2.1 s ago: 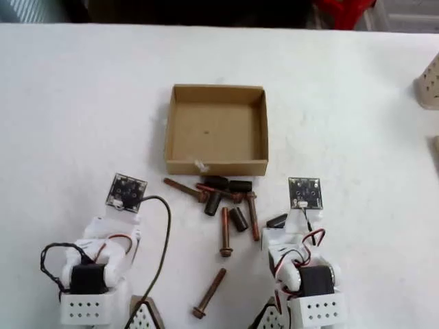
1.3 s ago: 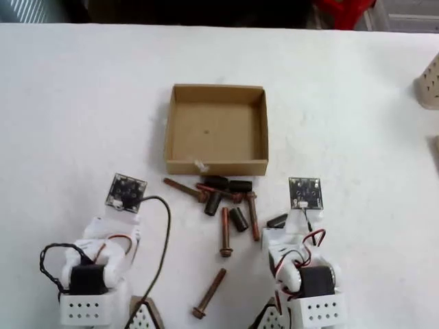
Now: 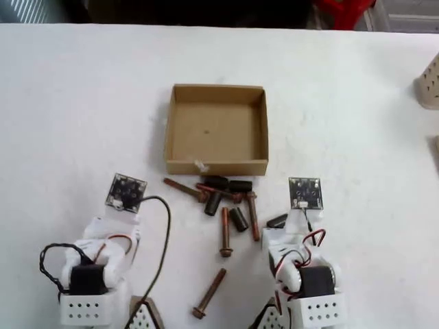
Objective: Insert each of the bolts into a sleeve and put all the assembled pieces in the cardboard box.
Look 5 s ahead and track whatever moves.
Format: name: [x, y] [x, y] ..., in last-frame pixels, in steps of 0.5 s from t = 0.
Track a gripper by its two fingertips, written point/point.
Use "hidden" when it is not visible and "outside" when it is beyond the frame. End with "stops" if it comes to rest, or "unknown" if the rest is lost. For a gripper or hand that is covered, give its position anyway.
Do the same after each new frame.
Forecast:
left gripper: [121, 232]/[126, 233] [121, 231]/[126, 232] [115, 230]/[120, 231] [109, 228]/[114, 229] [100, 225]/[106, 225] [88, 219]/[94, 219] [63, 204]/[68, 202] [54, 198]/[60, 196] stops
right gripper: [289, 243]/[295, 243] [289, 243]/[295, 243] [282, 242]/[287, 241] [274, 241]/[280, 238] [261, 245]/[266, 240] [240, 257]/[243, 248] [220, 279]/[217, 264] [213, 292]/[209, 279] [210, 296]/[206, 288] [210, 278]/[209, 270] [212, 247]/[215, 239]

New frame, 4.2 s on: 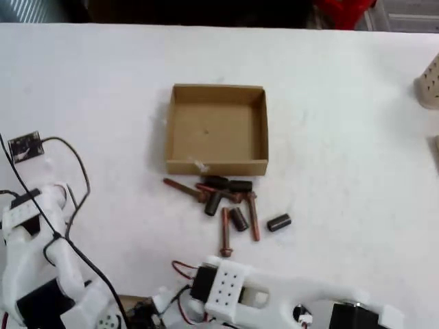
right gripper: [209, 296]/[205, 289] [211, 265]/[211, 258] [212, 234]/[217, 227] [217, 205]/[226, 198] [233, 183]/[244, 178] [250, 160]/[262, 159] [262, 142]/[277, 143] [261, 141]/[275, 140] [260, 139]/[274, 137] [265, 144]/[278, 140] [279, 172]/[286, 162]

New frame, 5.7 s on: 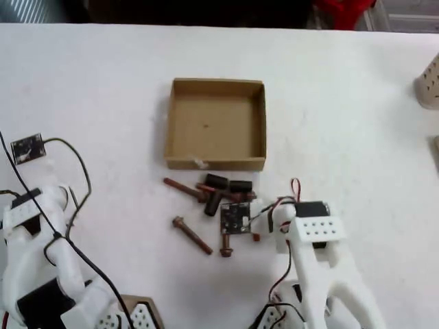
left gripper: [56, 199]/[61, 197] [56, 199]/[61, 197] [56, 199]/[61, 197] [118, 187]/[124, 187] [192, 195]/[200, 198] [233, 206]/[245, 212] [241, 203]/[255, 210] [244, 201]/[257, 207] stops
right gripper: [283, 230]/[282, 212] [281, 230]/[279, 215] [279, 230]/[284, 218] [312, 220]/[323, 216] [329, 218]/[342, 218] stops

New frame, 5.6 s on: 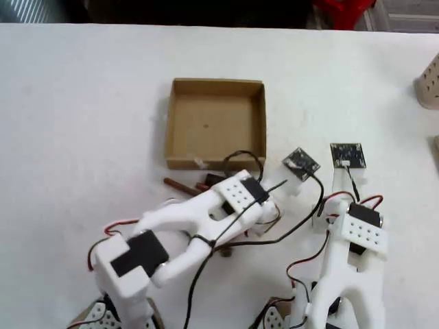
rusty bolt: [248, 214] hidden hidden [149, 129] [123, 122] [123, 122] [122, 122] [130, 119] [147, 124] [162, 134] [167, 138]
black sleeve: hidden hidden hidden hidden [199, 160] [187, 153] [179, 158] [174, 164] hidden hidden hidden
left gripper: [246, 200]/[253, 207] [215, 180]/[223, 185] [178, 152]/[187, 154] [144, 132]/[153, 132] [119, 127]/[128, 125] [119, 127]/[128, 125] [118, 126]/[127, 124] [126, 122]/[136, 121] [143, 126]/[153, 126] [158, 135]/[168, 136] [163, 139]/[173, 140]
right gripper: [328, 219]/[341, 219] [323, 217]/[336, 217] [304, 201]/[317, 201] [265, 178]/[278, 178] [192, 164]/[206, 160] [181, 158]/[194, 154] [172, 162]/[185, 158] [167, 169]/[181, 164] [164, 172]/[177, 167] stops

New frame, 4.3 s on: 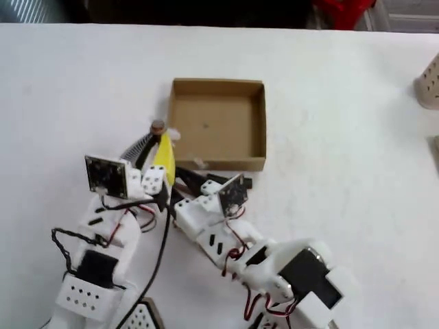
rusty bolt: [158, 130] [169, 138] [165, 137] [168, 140] [168, 143] [172, 143] [174, 147] [170, 140] [165, 136] [166, 139] [168, 143]
left gripper: [154, 132]/[164, 134] [165, 139]/[174, 141] [161, 138]/[170, 140] [164, 141]/[173, 143] [164, 144]/[174, 146] [168, 144]/[178, 147] [170, 148]/[180, 150] [166, 142]/[176, 144] [162, 138]/[172, 139] [162, 141]/[172, 143] [164, 145]/[174, 146]
right gripper: [163, 173]/[176, 167] [163, 174]/[176, 169] [163, 176]/[176, 171] [163, 177]/[176, 172] [163, 178]/[176, 173] [169, 173]/[182, 168] [171, 169]/[185, 165] [168, 174]/[181, 168] [166, 177]/[179, 171] [166, 178]/[179, 173] [167, 180]/[180, 175]

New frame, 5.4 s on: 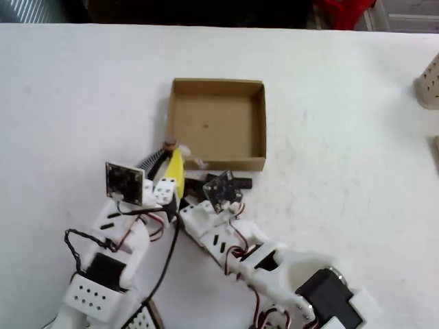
rusty bolt: [170, 146] [159, 121] [148, 101] [144, 102] [151, 110] [160, 118] [165, 127] [168, 134] [171, 138] [174, 140] [177, 145]
black sleeve: hidden hidden [172, 180] [173, 168] [171, 165] hidden hidden hidden hidden hidden hidden
left gripper: [166, 147]/[176, 149] [156, 122]/[165, 123] [145, 103]/[155, 103] [140, 104]/[150, 104] [147, 112]/[157, 113] [156, 120]/[165, 122] [161, 129]/[171, 131] [164, 136]/[174, 139] [166, 140]/[176, 142] [170, 141]/[180, 144] [173, 146]/[183, 149]
right gripper: [167, 182]/[180, 177] [167, 185]/[180, 180] [166, 184]/[179, 179] [167, 173]/[180, 168] [165, 169]/[178, 164] [164, 169]/[177, 163] [163, 171]/[176, 165] [164, 173]/[176, 168] [165, 174]/[177, 169] [169, 169]/[182, 164] [174, 163]/[187, 158]

